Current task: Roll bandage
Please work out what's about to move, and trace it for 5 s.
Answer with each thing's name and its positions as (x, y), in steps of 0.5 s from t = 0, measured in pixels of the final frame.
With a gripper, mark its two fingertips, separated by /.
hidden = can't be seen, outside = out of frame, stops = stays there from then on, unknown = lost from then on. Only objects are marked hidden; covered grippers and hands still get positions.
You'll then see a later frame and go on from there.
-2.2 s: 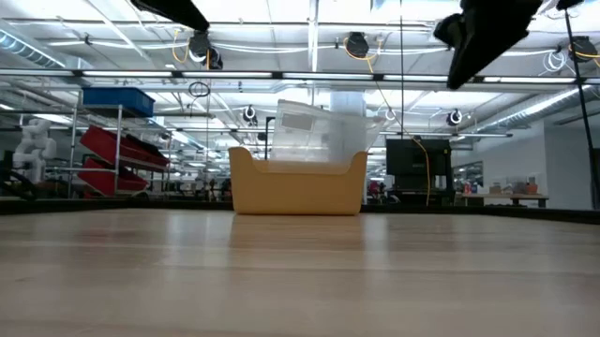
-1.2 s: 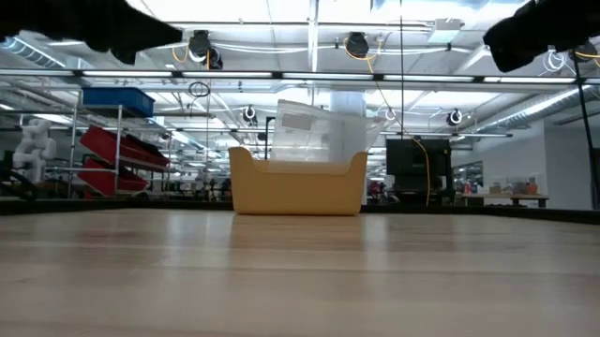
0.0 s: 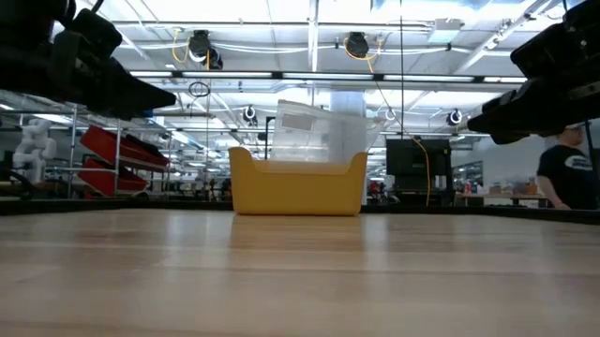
robot's left gripper: (174, 95)/(174, 95) (162, 76)/(162, 76) (135, 55)/(135, 55) (130, 48)/(130, 48) (137, 53)/(137, 53) (137, 50)/(137, 50) (140, 51)/(140, 51) (135, 53)/(135, 53) (139, 45)/(139, 45) (149, 69)/(149, 69) (148, 71)/(148, 71)
robot's right gripper: (467, 125)/(467, 125) (471, 104)/(471, 104) (476, 108)/(476, 108) (484, 95)/(484, 95) (495, 65)/(495, 65) (493, 61)/(493, 61) (479, 68)/(479, 68) (477, 77)/(477, 77) stops

